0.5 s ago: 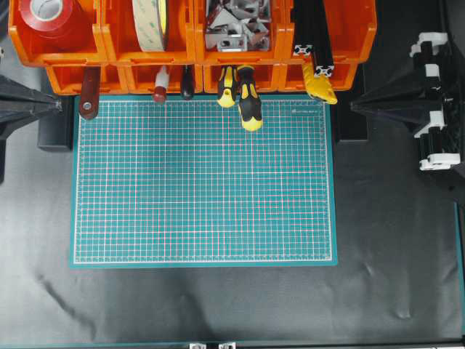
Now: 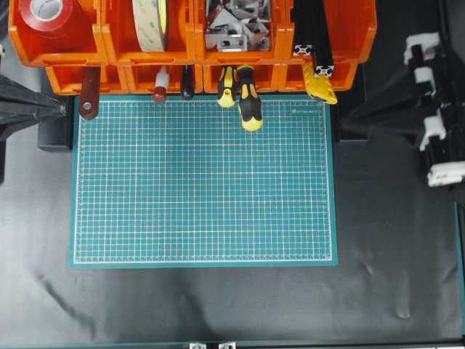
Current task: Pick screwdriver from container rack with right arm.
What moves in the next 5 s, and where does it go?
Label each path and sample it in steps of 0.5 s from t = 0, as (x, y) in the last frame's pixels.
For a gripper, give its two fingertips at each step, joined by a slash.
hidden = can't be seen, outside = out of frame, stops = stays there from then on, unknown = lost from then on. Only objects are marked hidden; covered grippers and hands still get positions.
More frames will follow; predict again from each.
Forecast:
large yellow-black screwdriver: (246, 71) (246, 71) (246, 71) (246, 71) (246, 71) (246, 72) (246, 73) (254, 78) (270, 99) (291, 130) (315, 177)
robot's left gripper: (68, 105)/(67, 111) (71, 109)/(70, 115) (73, 110)/(73, 116) (74, 110)/(73, 116) (74, 110)/(73, 117) (77, 112)/(77, 118) (76, 111)/(75, 117) (70, 111)/(70, 117) (69, 112)/(68, 119) stops
robot's right gripper: (351, 128)/(349, 119) (289, 175)/(287, 166) (273, 132)/(274, 125) (276, 157)/(277, 137) (258, 152)/(255, 113) (250, 131)/(246, 93) (249, 124)/(247, 101) (252, 127)/(252, 105) (274, 145)/(274, 124) (301, 185)/(304, 166) (323, 240)/(327, 227)

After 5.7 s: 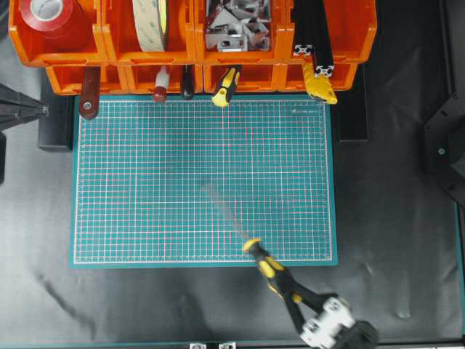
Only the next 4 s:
large yellow-black screwdriver: (250, 244) (216, 200) (215, 180) (218, 179) (208, 189) (195, 195) (190, 196) stops
robot's left gripper: (49, 105)/(49, 111) (49, 104)/(48, 111) (51, 107)/(50, 113) (51, 107)/(50, 113) (51, 107)/(50, 113) (49, 107)/(48, 113) (46, 109)/(45, 115) (31, 108)/(30, 114) unknown
robot's right gripper: (285, 291)/(279, 283) (236, 238)/(225, 226) (234, 221)/(222, 208) (249, 222)/(236, 209) (256, 239)/(234, 214) (262, 224)/(246, 193) (267, 229)/(273, 179) (306, 179)/(325, 121) unknown

